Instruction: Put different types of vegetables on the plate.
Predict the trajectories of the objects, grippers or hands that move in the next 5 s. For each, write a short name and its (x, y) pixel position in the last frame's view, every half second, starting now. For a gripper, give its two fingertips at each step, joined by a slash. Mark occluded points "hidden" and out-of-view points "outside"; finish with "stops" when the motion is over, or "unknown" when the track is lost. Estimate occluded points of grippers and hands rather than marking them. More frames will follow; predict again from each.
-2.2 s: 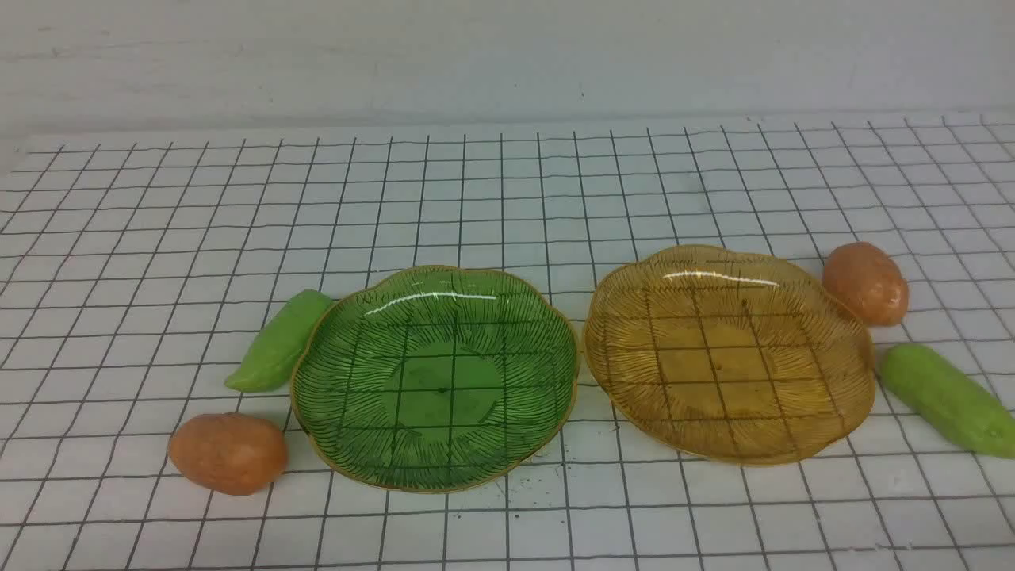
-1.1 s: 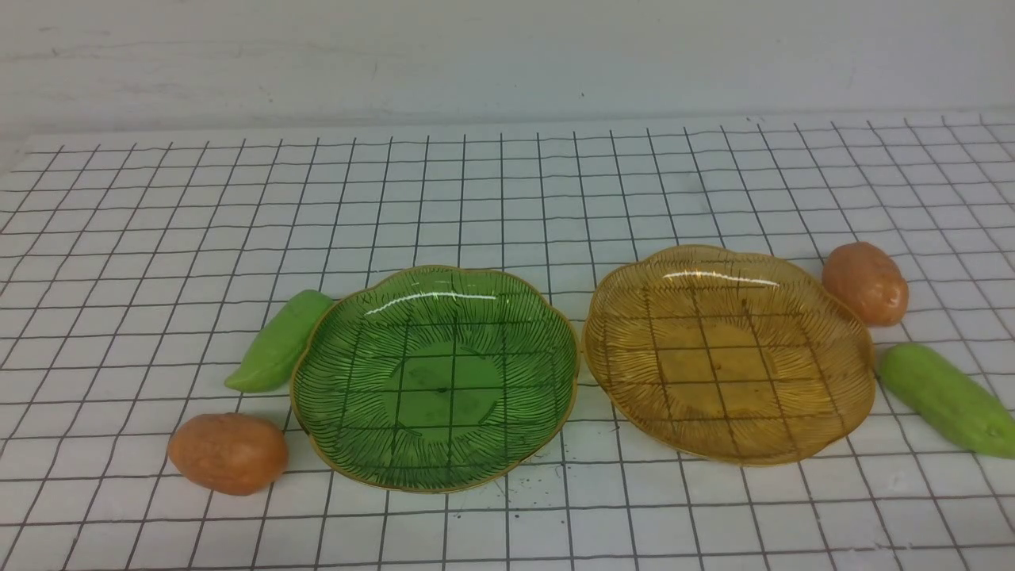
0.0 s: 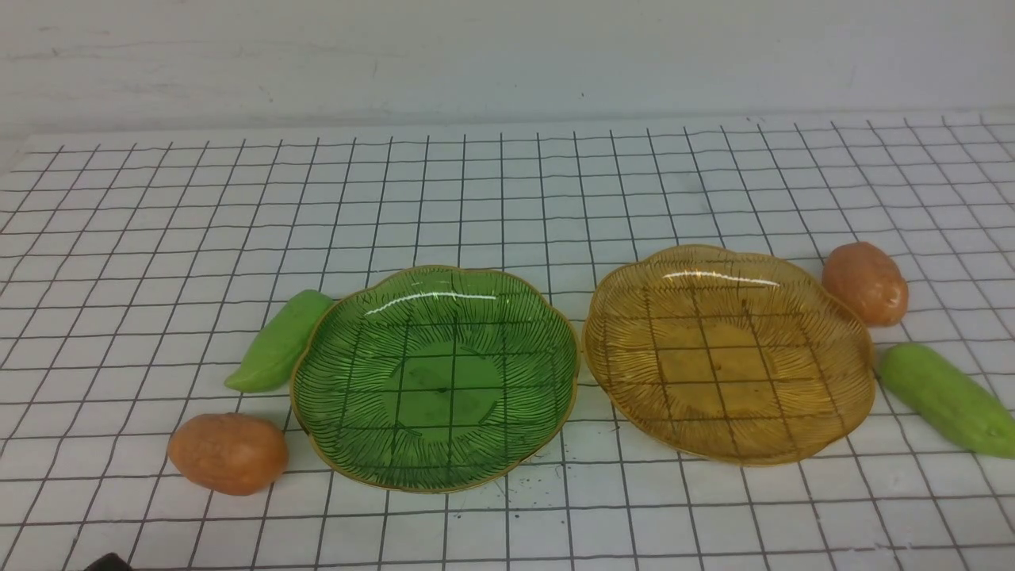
brown potato: (228, 454) (228, 454) (228, 454) (228, 454) (228, 454) (230, 451) (233, 446) (259, 420) (343, 347) (501, 320) (663, 332)
robot's left gripper: outside (65, 487)/(65, 487) (254, 373)/(254, 373) (146, 447)/(146, 447) (183, 464)/(185, 463) (177, 447)/(228, 414) (189, 460)/(250, 410) (177, 465)/(238, 423) (135, 357)/(213, 324) (531, 277)/(596, 269) (645, 326)/(706, 325)

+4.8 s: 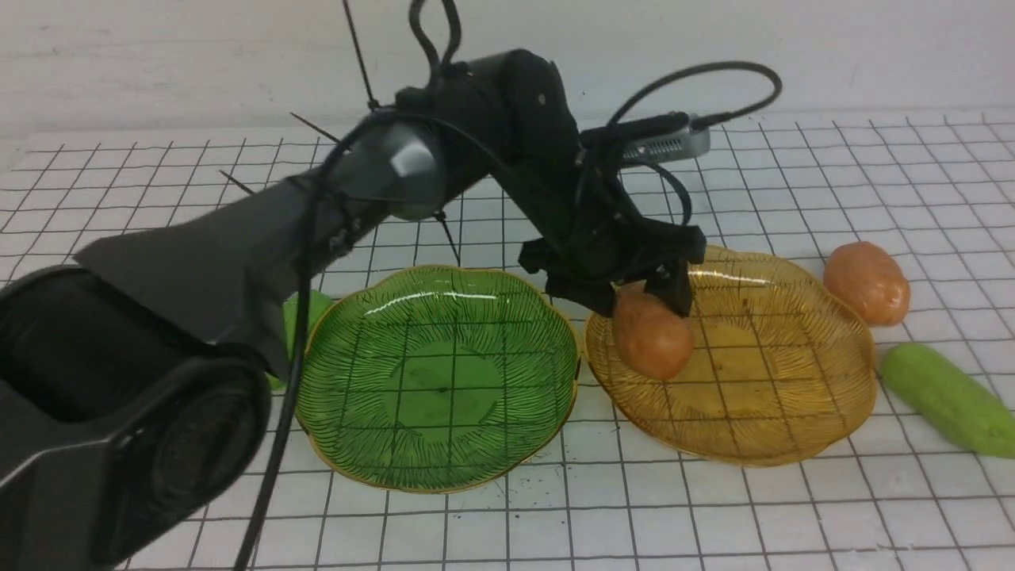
brown potato: (650, 330) (689, 336) (728, 343) (768, 349) stops
green gourd: (281, 341) (281, 341) (281, 341) (281, 341) (281, 341) (281, 341) (254, 324) (270, 238) (416, 282) (476, 349) (468, 350)
robot's left gripper: (626, 313)/(687, 312) (654, 311)/(722, 302) (531, 131)/(544, 129) (300, 213)/(305, 213) (206, 331)/(262, 331) (211, 375)/(276, 377) (222, 388)/(255, 392) (173, 280)/(191, 280) (413, 373)/(429, 376) (402, 389)/(448, 404) (348, 324)/(354, 327)
robot's right gripper: outside outside outside outside outside outside outside outside outside outside (978, 359)/outside

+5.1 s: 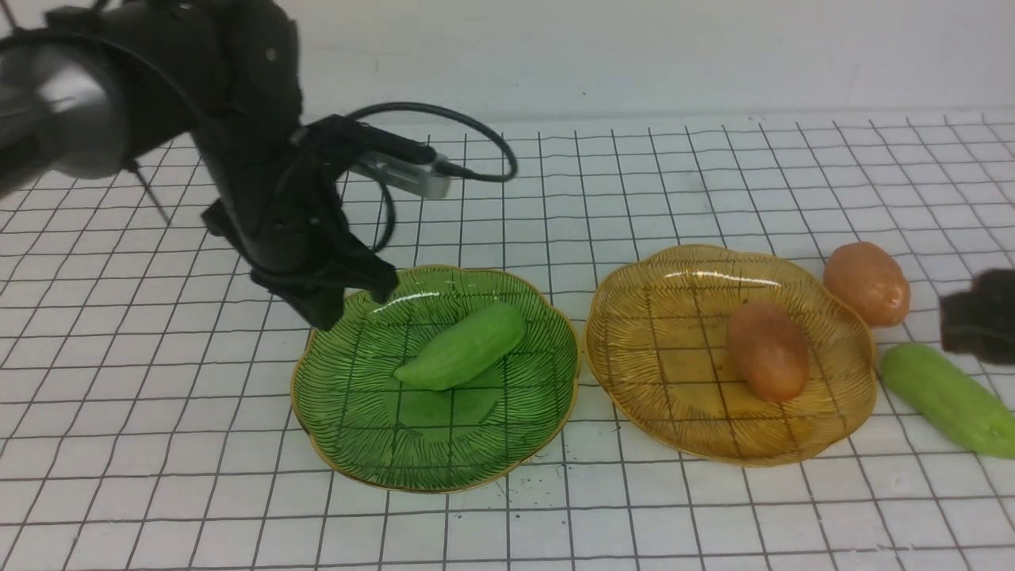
brown potato: (768, 349) (768, 349) (768, 349) (768, 349) (771, 349) (789, 346) (808, 341) (798, 339) stops
brown potato: (866, 284) (866, 284) (916, 233) (965, 183) (814, 210) (742, 333) (694, 355) (660, 360) (671, 362) (680, 362) (680, 362)
green gourd: (950, 400) (950, 400) (950, 400) (950, 400) (950, 400) (950, 400) (950, 400) (950, 400) (948, 403) (955, 266) (557, 280)
robot's left gripper: (328, 320)/(330, 321) (302, 351)/(303, 351) (308, 351)/(308, 351) (308, 352)/(308, 352) (306, 352)/(307, 352) (314, 352)/(315, 353) (315, 352)/(315, 353) (316, 353)/(316, 353) (316, 353)/(316, 353) (316, 353)/(316, 353) (228, 266)/(228, 266)
robot's right gripper: (958, 337)/outside (876, 248)/(932, 244) (840, 281)/(909, 271) (929, 223)/(1001, 202) (735, 239)/(801, 235) (725, 312)/(804, 272) (853, 243)/(935, 230) (943, 423)/outside (954, 443)/(1005, 430) (932, 310)/(994, 315) (539, 329)/(585, 323)

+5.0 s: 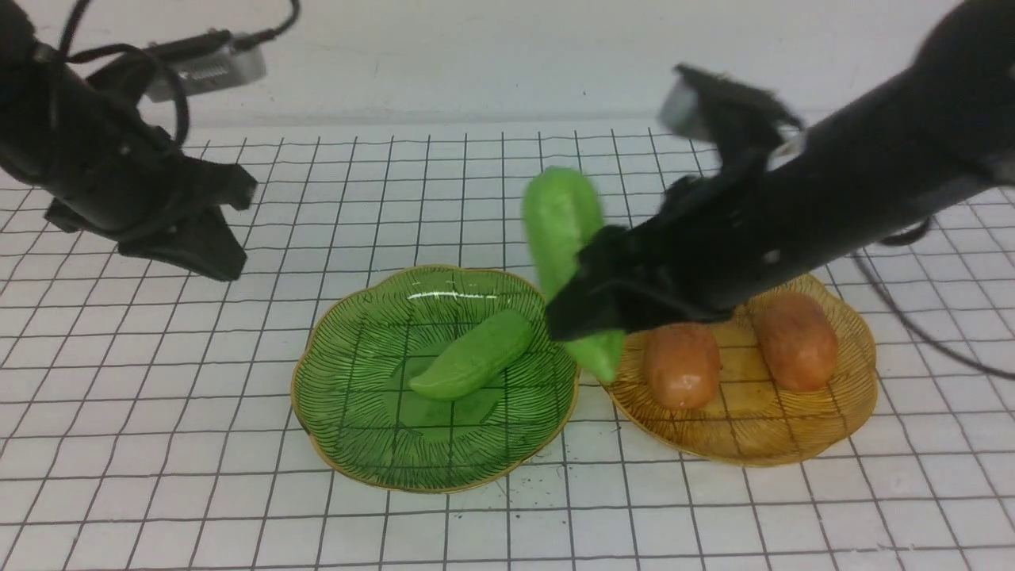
green gourd: (573, 270) (439, 372) (398, 432) stops
robot's left gripper: (236, 269)/(237, 269) (220, 259)/(221, 259) (220, 259)/(221, 259) (221, 259)/(221, 259) (222, 259)/(222, 259) (220, 260)/(221, 259) (201, 267)/(201, 267) (174, 260)/(175, 260) (117, 189)/(118, 189) (19, 379)/(20, 379) (93, 438)/(94, 439)
robot's right gripper: (562, 316)/(609, 312) (437, 392)/(494, 369) (499, 314)/(563, 301) (858, 142)/(859, 142) outside outside outside outside outside outside outside

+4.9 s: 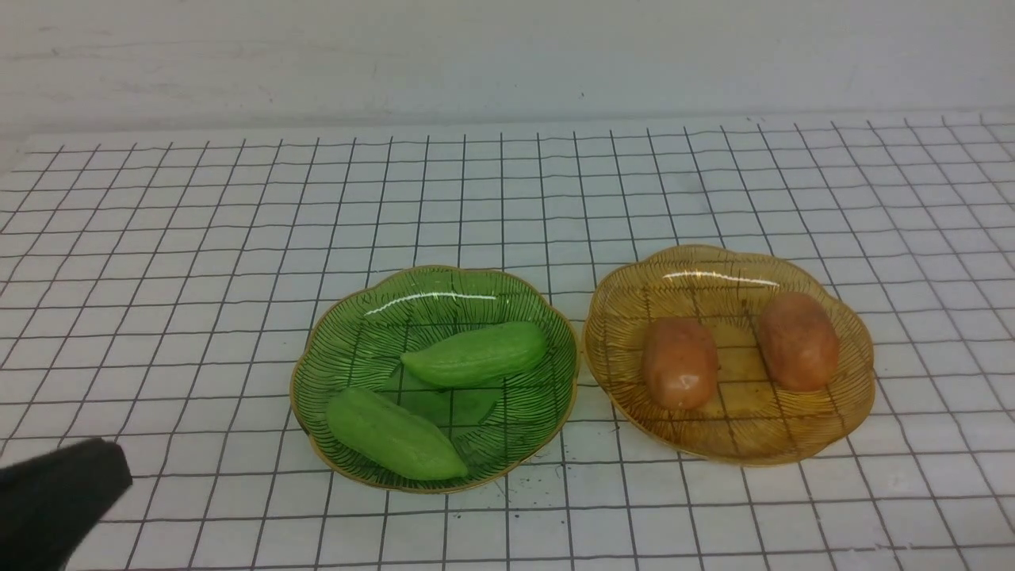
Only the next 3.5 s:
robot's left gripper: (114, 470)/(115, 470) (6, 404)/(7, 404) (59, 527)/(60, 527) outside stops

